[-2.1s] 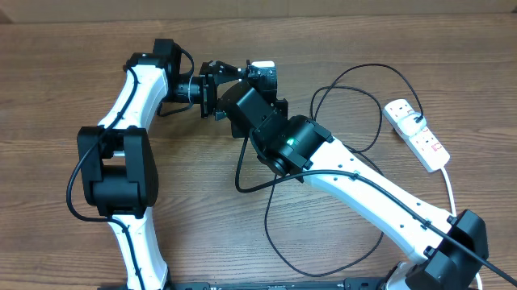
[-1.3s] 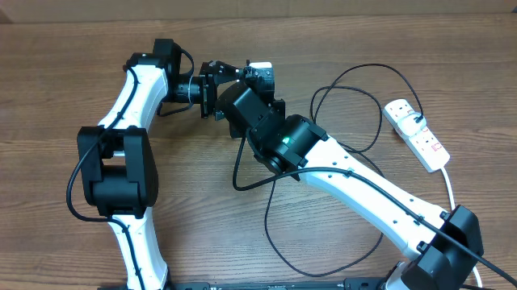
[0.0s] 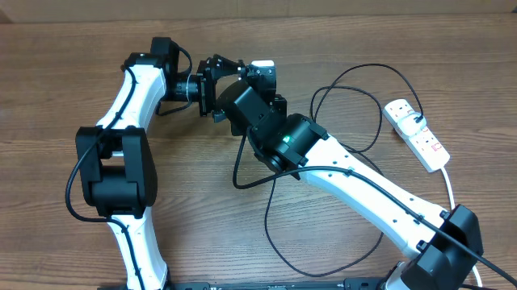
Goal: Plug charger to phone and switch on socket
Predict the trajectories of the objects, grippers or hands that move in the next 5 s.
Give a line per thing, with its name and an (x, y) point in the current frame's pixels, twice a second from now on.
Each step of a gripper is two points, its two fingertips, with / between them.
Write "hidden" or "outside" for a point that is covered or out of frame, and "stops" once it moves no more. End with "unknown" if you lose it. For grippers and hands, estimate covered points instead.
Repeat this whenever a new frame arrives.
blue-screen Galaxy smartphone: (241, 97) (245, 87) (247, 86) (248, 88) (249, 90) (250, 91) hidden (249, 90) (224, 87) (197, 88) (180, 89)
robot's left gripper: (249, 104)/(248, 71) (249, 104)/(248, 68) (249, 96)/(248, 73) (249, 90)/(248, 77) (248, 87)/(248, 80) (248, 84)/(248, 83) (248, 84)/(248, 84) (248, 86)/(248, 86) (217, 79)/(217, 79) (196, 80)/(196, 80) (167, 86)/(167, 86)
robot's right gripper: (252, 100)/(252, 100) (262, 83)/(262, 83) (260, 89)/(260, 89) (256, 94)/(256, 94) (251, 97)/(251, 97) (250, 93)/(251, 97) (250, 65)/(261, 99) (354, 35)/(378, 78) (361, 88)/(397, 121) (328, 117)/(355, 132) (293, 141)/(317, 148)

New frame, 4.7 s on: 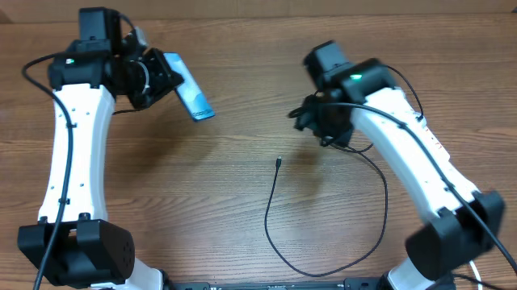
blue-screen Galaxy smartphone: (187, 87) (175, 91) stops
robot's left gripper: (180, 81)/(180, 81) (167, 86)/(167, 86) stops
robot's right gripper: (304, 127)/(330, 137) (282, 154)/(306, 159) (274, 166)/(294, 172) (275, 169)/(293, 173) (271, 164)/(290, 168) (274, 167)/(288, 170) (271, 170)/(285, 172) (272, 167)/(286, 170) (273, 168)/(287, 171) (275, 169)/(282, 170) (279, 168)/(283, 169)

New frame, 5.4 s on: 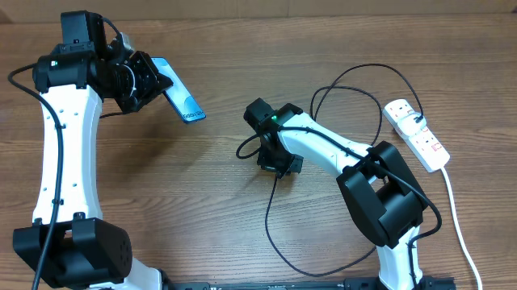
blue-screen Galaxy smartphone: (177, 90) (179, 89) (190, 68) (202, 45) (233, 56) (235, 57) (235, 58) (235, 59) (234, 60) (234, 61) (235, 72)
black charger cable: (343, 164) (343, 164) (341, 160) (339, 151) (337, 151) (335, 150) (334, 149) stops
robot's left gripper: (169, 85)/(169, 85) (173, 83)/(173, 83) (186, 59)/(187, 59) (198, 39)/(198, 39) (229, 48)/(229, 48) (231, 51)/(231, 51) (232, 51)/(232, 51) (232, 52)/(232, 52) (232, 52)/(232, 52) (228, 53)/(228, 53) (228, 56)/(228, 56)
robot's right gripper: (279, 168)/(282, 169) (279, 168)/(279, 168) (270, 155)/(270, 155) (265, 129)/(265, 129) (255, 140)/(255, 140) (252, 131)/(252, 131) (250, 127)/(250, 127) (250, 126)/(250, 126) (250, 124)/(250, 124) (247, 121)/(248, 121) (237, 127)/(270, 117)

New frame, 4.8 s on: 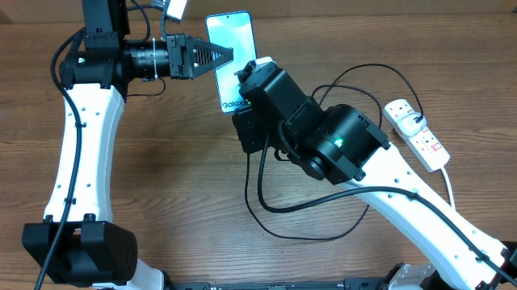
blue-screen Galaxy smartphone: (233, 61) (238, 88) (245, 111) (252, 134) (249, 137) stops
black charger cable: (332, 149) (329, 155) (330, 161) (330, 167) stops
robot's left gripper: (230, 55)/(230, 55) (233, 80)/(233, 80) (256, 111)/(256, 111) (251, 127)/(251, 127) (239, 133)/(250, 130) (218, 133)/(247, 127) (172, 72)/(213, 68) (154, 74)/(199, 68) stops
robot's right gripper: (239, 119)/(257, 114) (252, 120)/(299, 113) (316, 101)/(362, 111) (318, 100)/(364, 110) (322, 98)/(368, 109) (394, 82)/(437, 106) (456, 94)/(489, 124) (469, 98)/(499, 129) (456, 114)/(485, 142) (449, 119)/(483, 144) (429, 132)/(463, 154)

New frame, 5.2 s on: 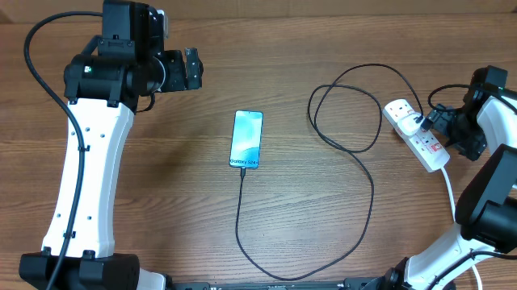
robot's right gripper: (428, 129)/(461, 151) (432, 131)/(464, 153) (429, 131)/(460, 154) (429, 129)/(460, 152) (427, 129)/(457, 152) (426, 130)/(456, 154) (424, 132)/(453, 157) (426, 131)/(456, 156) (431, 104)/(471, 132) (366, 155)/(409, 164) (376, 164)/(421, 171)

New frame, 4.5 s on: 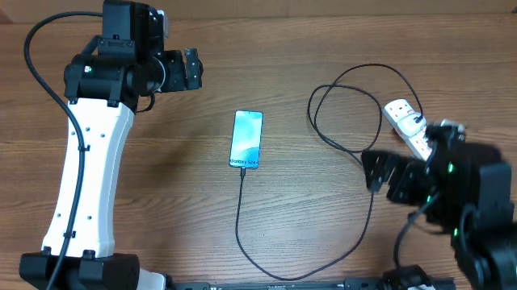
robot's right gripper: (366, 155)/(409, 164) (376, 164)/(421, 171) (381, 167)/(428, 176) (383, 166)/(430, 176) (376, 155)/(421, 157) (369, 158)/(412, 154) (371, 160)/(416, 155) (367, 163)/(410, 159) stops

